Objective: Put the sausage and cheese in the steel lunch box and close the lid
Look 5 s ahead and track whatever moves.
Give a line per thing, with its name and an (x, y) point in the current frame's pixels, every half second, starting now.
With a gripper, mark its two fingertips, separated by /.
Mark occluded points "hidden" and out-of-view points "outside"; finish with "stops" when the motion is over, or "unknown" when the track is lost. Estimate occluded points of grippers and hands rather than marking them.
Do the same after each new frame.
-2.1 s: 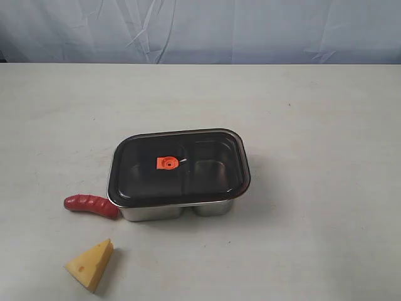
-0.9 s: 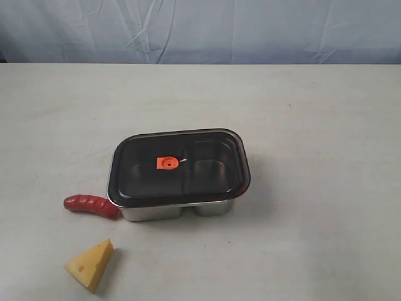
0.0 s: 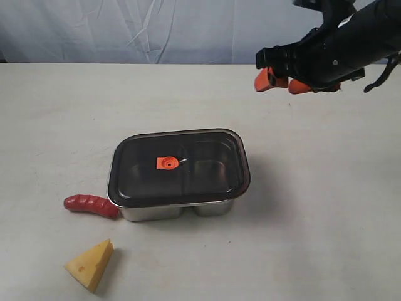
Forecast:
tinted lid with orange valve: (179, 167) (179, 167) (179, 167) (179, 167) (178, 168) (177, 168) (176, 169) (174, 167) (172, 166) (170, 161) (180, 114)
robot's right gripper: (256, 86)/(290, 90) (250, 44)/(269, 66) (270, 104)/(281, 123) (244, 132)/(256, 148) (237, 136)/(249, 151) (237, 140)/(249, 154) (226, 154)/(240, 166) (234, 160)/(236, 162) (234, 158)/(236, 161) (231, 149)/(233, 151) (228, 121)/(230, 123)

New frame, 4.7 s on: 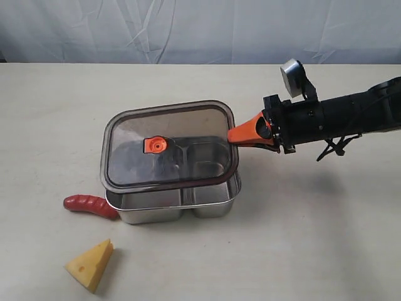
tinted lid with orange valve: (169, 146) (187, 92) (253, 48) (311, 79) (315, 139) (312, 158) (306, 174) (298, 176) (298, 174) stops
robot's right gripper: (229, 138)/(231, 140) (229, 94)/(231, 97) (308, 29)/(313, 29) (368, 72)/(371, 67) (326, 158)/(327, 154) (294, 228)/(298, 201) (290, 251)/(300, 211) (304, 253)/(306, 210) (292, 258)/(299, 202) (290, 277)/(295, 210) (306, 292)/(311, 222)

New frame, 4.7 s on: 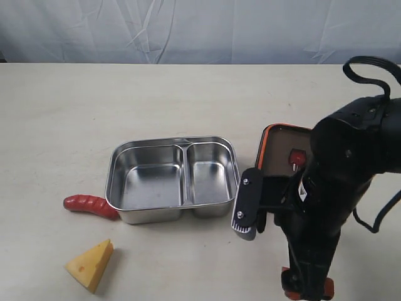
robot's left gripper: outside outside outside outside outside outside outside (47, 141)/(48, 147) (74, 168)/(68, 199) (85, 182)/(78, 211) (89, 192)/(83, 219)
robot's right gripper: (292, 297)/(294, 228) outside/(299, 249) outside/(291, 241) (273, 276)/(273, 275) (189, 157)/(189, 157) (186, 106)/(186, 106) (189, 109)/(189, 109) (195, 136)/(195, 136) (199, 153)/(199, 153) (201, 155)/(201, 155) (204, 157)/(204, 157)

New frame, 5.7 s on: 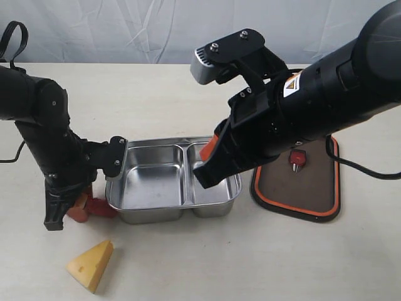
red sausage: (90, 206) (64, 199) (83, 159) (136, 152) (151, 169) stops
yellow cheese wedge: (91, 265) (91, 265) (91, 265) (91, 265) (91, 265) (91, 265) (91, 265) (91, 265) (92, 267) (90, 275) (87, 279)
robot's left gripper: (87, 203)/(82, 221) (36, 210)/(30, 229) (88, 135)/(90, 156) (129, 137)/(133, 156) (135, 139)/(144, 165) (101, 174)/(101, 175) (74, 235)/(90, 247) (69, 238)/(98, 258) (90, 247)/(116, 269) (98, 265)/(117, 284) (90, 284)/(105, 300)
robot's right gripper: (205, 160)/(205, 160) (207, 169)/(207, 169) (208, 155)/(208, 155) (211, 142)/(211, 142) (217, 139)/(217, 139) (243, 125)/(243, 125) (249, 117)/(249, 117) stops

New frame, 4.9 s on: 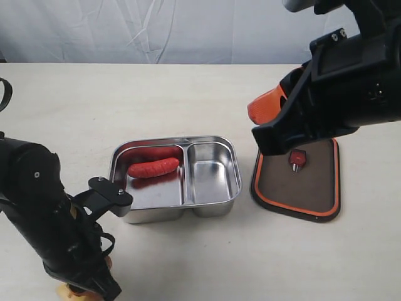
yellow cheese wedge: (85, 286) (96, 251) (154, 199) (211, 148) (209, 174) stops
robot's left gripper: (92, 282)/(107, 297) (104, 237)/(119, 253) (162, 125)/(180, 137) (215, 135)/(230, 145) (209, 137)/(233, 152) (181, 135)/(181, 135) (123, 114)/(124, 115) (89, 110)/(89, 110) (82, 109)/(82, 110) stops
robot's right gripper: (250, 115)/(250, 115) (255, 113)/(255, 113) (286, 74)/(286, 74) (348, 83)/(348, 83) (355, 86)/(355, 86) outside (352, 124)/(352, 124) (346, 154)/(348, 155) (327, 163)/(353, 169) (325, 176)/(355, 182) (328, 178)/(358, 185)

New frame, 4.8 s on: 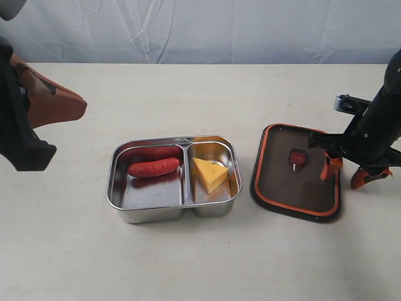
tinted lid with orange valve: (296, 172) (296, 172) (296, 172) (300, 173) (280, 140) (260, 107) (234, 94) (204, 95) (174, 95) (172, 93) (157, 87)
robot's left gripper: (82, 109)/(82, 110) (82, 109)/(82, 110) (83, 110)/(83, 110) (84, 111)/(85, 111) (96, 116)/(107, 124) (131, 79)/(159, 72) (147, 81)/(174, 73) (145, 73)/(172, 67) (153, 78)/(162, 77) (151, 76)/(159, 75) (142, 74)/(150, 74)
robot's right gripper: (325, 177)/(355, 185) (329, 179)/(360, 185) (334, 179)/(348, 181) (341, 186)/(344, 186) (350, 154)/(352, 154) (312, 102)/(314, 102) (273, 109)/(275, 109) (249, 112)/(251, 112) (221, 115)/(222, 115) (218, 114)/(227, 113) (253, 109)/(266, 107)

